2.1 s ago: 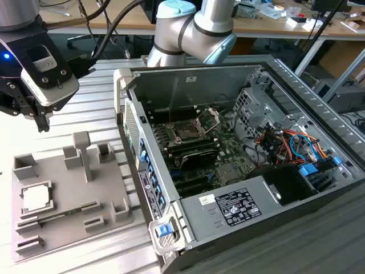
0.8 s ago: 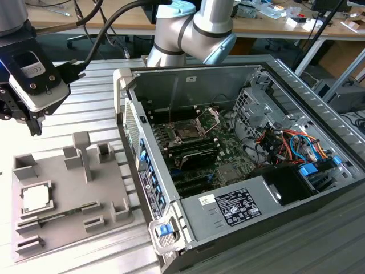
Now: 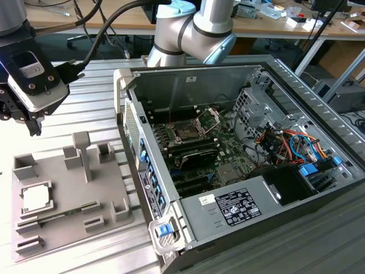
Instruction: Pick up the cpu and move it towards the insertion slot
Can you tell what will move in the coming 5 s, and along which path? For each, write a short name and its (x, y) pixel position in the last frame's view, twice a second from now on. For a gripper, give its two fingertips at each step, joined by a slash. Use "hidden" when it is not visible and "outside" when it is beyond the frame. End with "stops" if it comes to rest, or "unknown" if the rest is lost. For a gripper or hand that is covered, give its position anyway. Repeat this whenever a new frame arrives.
gripper: (47, 142)/(47, 142) (47, 142)/(46, 142) (46, 143)/(45, 143) (44, 143)/(44, 143) (42, 143)/(42, 143) (41, 144)/(41, 144) (42, 148)/(42, 148) (42, 149)/(41, 149) (42, 150)/(41, 151) (40, 153)/(40, 153) (42, 157)/(41, 157)

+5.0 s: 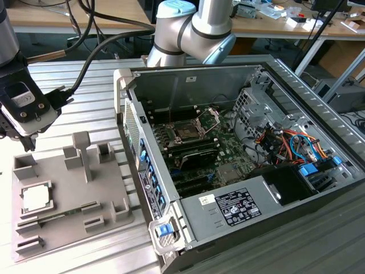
gripper: (42, 157)/(41, 157) (42, 158)/(42, 158) (43, 159)/(42, 159) (43, 160)/(42, 160) (43, 161)/(43, 161) (43, 161)/(43, 162) (43, 162)/(43, 162) stops

